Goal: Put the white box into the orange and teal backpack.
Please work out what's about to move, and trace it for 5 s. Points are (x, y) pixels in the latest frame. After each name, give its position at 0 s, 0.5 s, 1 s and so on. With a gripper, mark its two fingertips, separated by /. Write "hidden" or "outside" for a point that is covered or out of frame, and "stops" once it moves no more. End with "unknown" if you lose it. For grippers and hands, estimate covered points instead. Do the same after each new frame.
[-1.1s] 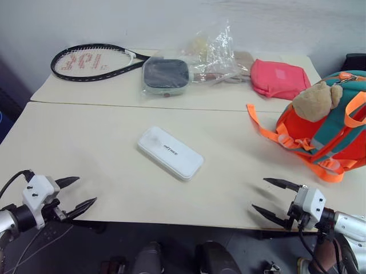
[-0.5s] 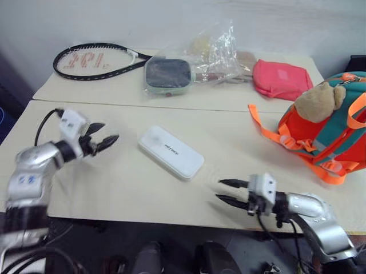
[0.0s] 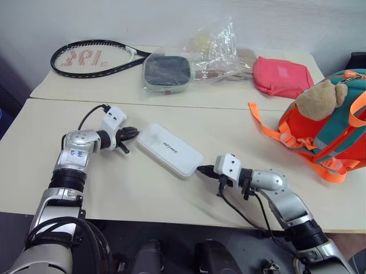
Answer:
white plastic box: (170, 153) (174, 154) (178, 160) (178, 160) (176, 159) (171, 153) (158, 132) (133, 119) (113, 112) (101, 119) (128, 88)
orange and teal backpack: (333, 122) (333, 122) (333, 122) (333, 122) (333, 122) (333, 122) (333, 122) (333, 120) (312, 116) (245, 124) (246, 124)
tan plush bear zipper charm: (316, 101) (316, 101) (316, 101) (316, 101) (316, 101) (316, 101) (316, 101) (316, 100) (272, 91) (191, 115) (206, 120)
left gripper: (138, 130)/(140, 132) (140, 148)/(140, 151) (130, 159)/(137, 165) (147, 145)/(141, 157) (163, 148)/(156, 162) (160, 150)/(154, 159) (148, 138)/(144, 146) (123, 127)/(121, 135) (106, 119)/(105, 128) (95, 126)/(94, 134) (118, 101)/(116, 111)
right gripper: (197, 167)/(197, 169) (209, 160)/(209, 162) (215, 156)/(214, 159) (215, 156)/(215, 158) (212, 156)/(212, 159) (239, 158)/(233, 161) (355, 166)/(321, 174) (315, 135)/(303, 137) (260, 127)/(254, 127) (204, 155)/(197, 160) (228, 154)/(221, 159)

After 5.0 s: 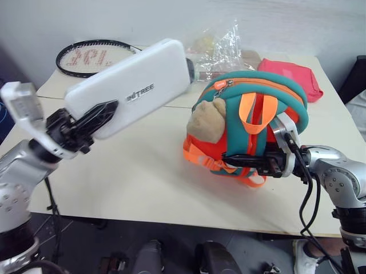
white plastic box: (128, 88) (185, 110) (230, 112) hidden hidden hidden hidden hidden hidden hidden hidden
orange and teal backpack: (246, 124) (249, 125) (251, 124) (245, 126) (243, 122) (243, 123) (246, 124) (250, 123) (254, 118) stops
tan plush bear zipper charm: (206, 120) (209, 127) (206, 127) (193, 129) (203, 126) (206, 131) (200, 133) (192, 134) (186, 124) (186, 133) (184, 136)
left gripper: (118, 101)/(116, 111) (173, 115)/(169, 122) (215, 108)/(213, 117) (205, 110)/(204, 124) (178, 115)/(179, 141) (196, 121)/(201, 141) (191, 128)/(195, 138) (185, 131)/(189, 138) (181, 122)/(183, 126) (179, 129)/(182, 136) (156, 124)/(164, 142)
right gripper: (228, 154)/(221, 159) (230, 156)/(224, 161) (228, 156)/(222, 160) (224, 154)/(218, 159) (226, 145)/(219, 148) (226, 147)/(220, 150) (228, 145)/(222, 148) (229, 144)/(223, 147) (233, 138)/(227, 140) (244, 136)/(235, 140) (272, 141)/(253, 154)

